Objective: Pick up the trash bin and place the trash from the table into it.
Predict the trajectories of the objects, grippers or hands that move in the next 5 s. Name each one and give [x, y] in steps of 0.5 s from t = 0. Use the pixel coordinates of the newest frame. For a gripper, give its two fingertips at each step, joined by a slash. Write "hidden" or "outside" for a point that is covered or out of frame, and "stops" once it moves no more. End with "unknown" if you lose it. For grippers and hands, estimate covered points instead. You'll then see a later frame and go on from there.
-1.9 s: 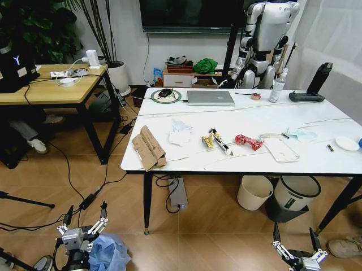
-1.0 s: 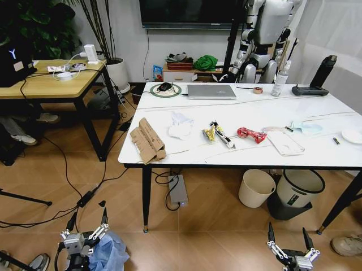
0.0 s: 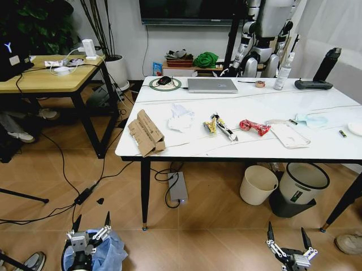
trash bin with blue liner: [96, 255] [94, 254] [92, 252] [90, 251] [89, 251] [89, 251] [90, 251] [97, 249] [116, 242] [136, 239] [141, 240]
long black and silver wrapper: [225, 128] [226, 124] [228, 119] [229, 115] [229, 112] [229, 112] [229, 112] [229, 112] [229, 113] [229, 116] [230, 121]
brown cardboard piece: [147, 133] [146, 129] [145, 124] [145, 119] [144, 117] [144, 117] [144, 117] [144, 117] [144, 118] [145, 120] [148, 126]
crumpled white tissue: [181, 119] [181, 114] [181, 109] [182, 104] [182, 102] [182, 102] [182, 102] [182, 102] [182, 103] [182, 106] [184, 111]
small yellow wrapper: [210, 126] [211, 122] [212, 117] [213, 113] [213, 111] [213, 111] [213, 111] [213, 111] [213, 111] [213, 114] [214, 119]
robot's left gripper: [82, 219]/[107, 215] [77, 235]/[102, 230] [64, 249]/[88, 240] [46, 264]/[71, 253] [42, 264]/[66, 253] [51, 265]/[71, 256] [60, 263]/[67, 259] [64, 261]/[64, 260] [86, 244]/[86, 244] [103, 234]/[103, 234] [109, 234]/[109, 234]
robot's right gripper: [300, 230]/[272, 226] [295, 232]/[268, 228] [294, 233]/[267, 229] [289, 234]/[263, 229] [287, 235]/[261, 230] [287, 235]/[261, 230] [288, 235]/[263, 230] [288, 234]/[263, 229] [289, 234]/[263, 230] [289, 236]/[263, 231] [291, 240]/[265, 235]

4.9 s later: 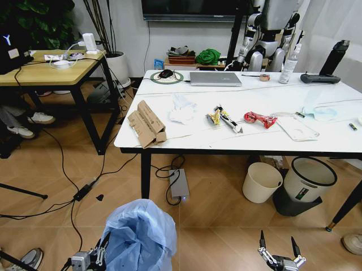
trash bin with blue liner: [140, 240] [145, 240] [147, 239] [149, 239] [149, 238] [150, 238] [152, 237] [154, 237] [155, 234] [157, 231] [157, 231]
long black and silver wrapper: [229, 120] [232, 125] [234, 130] [237, 134] [240, 139] [243, 143] [246, 148] [249, 152] [250, 155] [249, 156] [247, 156]
brown cardboard piece: [147, 125] [152, 129] [156, 133] [160, 136] [164, 140] [169, 143] [174, 146] [178, 150] [179, 151] stops
crumpled white tissue: [183, 110] [187, 115] [190, 119] [194, 123] [197, 127] [201, 130] [205, 135] [209, 138] [210, 141] [209, 143] [208, 143]
small yellow wrapper: [214, 117] [217, 123] [219, 127] [222, 132] [225, 136] [229, 141] [233, 145] [236, 149] [237, 151] [236, 153] [234, 153]
robot's left gripper: [108, 234]/[108, 234] [113, 234]/[113, 234] [117, 233]/[117, 233] [118, 232]/[118, 232] [117, 231]/[117, 231] [118, 230]/[118, 230] [121, 229]/[121, 229] [123, 228]/[123, 228] [124, 225]/[124, 225] [125, 220]/[125, 220] [124, 219]/[124, 219]

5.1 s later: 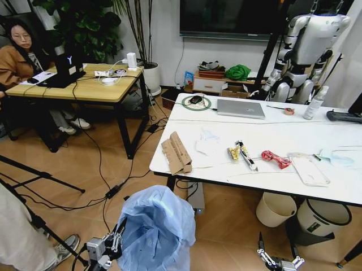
trash bin with blue liner: [157, 231] [158, 232] [158, 232] [154, 233] [147, 236] [141, 236] [137, 233] [137, 233] [137, 231] [145, 231] [161, 234]
long black and silver wrapper: [247, 156] [226, 151] [221, 150] [221, 150] [221, 150] [221, 150] [221, 150] [221, 150] [221, 150] [233, 147] [214, 129]
brown cardboard piece: [176, 154] [158, 155] [153, 156] stops
crumpled white tissue: [208, 143] [187, 142] [183, 141] stops
small yellow wrapper: [234, 152] [214, 150] [209, 148] stops
robot's left gripper: [124, 220]/[124, 220] [126, 220]/[126, 220] [126, 219]/[126, 219] [123, 219]/[123, 219] [117, 226]/[117, 226] [103, 223]/[103, 223] [104, 226]/[105, 226] [105, 225]/[105, 225] [106, 220]/[106, 220] [113, 221]/[113, 221] [128, 223]/[128, 223]
robot's right gripper: [289, 240]/[263, 236] [289, 239]/[263, 235] [288, 239]/[262, 235] [288, 240]/[262, 236] [292, 203]/[265, 204] [260, 153]/[240, 154] [236, 155]/[219, 156] [233, 157]/[219, 158] [232, 157]/[226, 157] [238, 154]/[238, 154] [217, 144]/[217, 144]

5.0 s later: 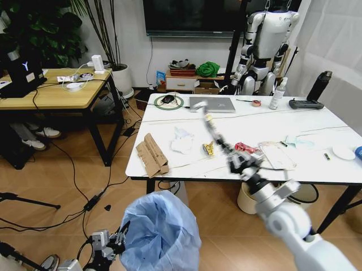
trash bin with blue liner: [161, 234] [158, 233] [155, 229] [153, 227] [152, 230] [149, 229] [149, 229] [148, 228] [150, 228] [148, 227] [147, 226]
long black and silver wrapper: [214, 129] [158, 169] [144, 192] [135, 215] [134, 240] [132, 244] [132, 243] [132, 242] [134, 242] [132, 241] [130, 240]
brown cardboard piece: [153, 156] [153, 156] [153, 156] [153, 156] [153, 156] [153, 156] [153, 156] [153, 156] [154, 147] [129, 171] [125, 191]
robot's left gripper: [128, 223]/[128, 223] [127, 217]/[127, 217] [125, 209]/[125, 209] [124, 209]/[125, 209] [122, 217]/[122, 217] [117, 215]/[117, 215] [118, 215]/[118, 215] [118, 215]/[118, 215] [119, 214]/[120, 214] [118, 215]/[118, 215] [114, 210]/[114, 210]
robot's right gripper: [217, 144]/[217, 144] [172, 184]/[172, 184] [154, 205]/[154, 205] [165, 191]/[158, 202] [199, 152]/[181, 158] [174, 157]/[156, 159] [166, 155]/[152, 158] [163, 156]/[158, 157] [164, 147]/[164, 147] [151, 149]/[151, 149] [141, 200]/[140, 201]

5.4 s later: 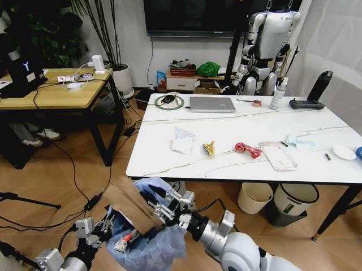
brown cardboard piece: [132, 206] [136, 211] [139, 215] [139, 214] [139, 214] [139, 212] stops
crumpled white tissue: [183, 141] [183, 141] [183, 141] [183, 141] [181, 140] [176, 132] [157, 135] [132, 201] [141, 224] stops
robot's right gripper: [152, 187]/[145, 194] [191, 144]/[175, 147] [199, 143]/[181, 145] [193, 145]/[177, 148] [188, 148]/[182, 149] [184, 142]/[184, 142] [170, 152]/[170, 152] [149, 206]/[149, 207] [160, 187]/[151, 198] [223, 144]/[204, 146] [221, 149]/[205, 148]

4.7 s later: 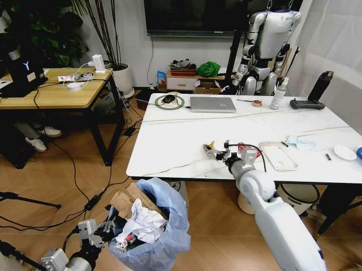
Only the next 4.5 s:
small yellow wrapper: [209, 148] [210, 148] [209, 146] [191, 136] [153, 184] [143, 205] [148, 213] [149, 225] stops
robot's right gripper: [226, 147]/[208, 147] [219, 149]/[206, 149] [213, 149]/[210, 149] [194, 143]/[194, 143] [147, 198]/[147, 198] [150, 209]/[147, 213] [162, 205]/[150, 222] [205, 153]/[186, 164] [267, 140]/[247, 143] [269, 150]/[251, 152]

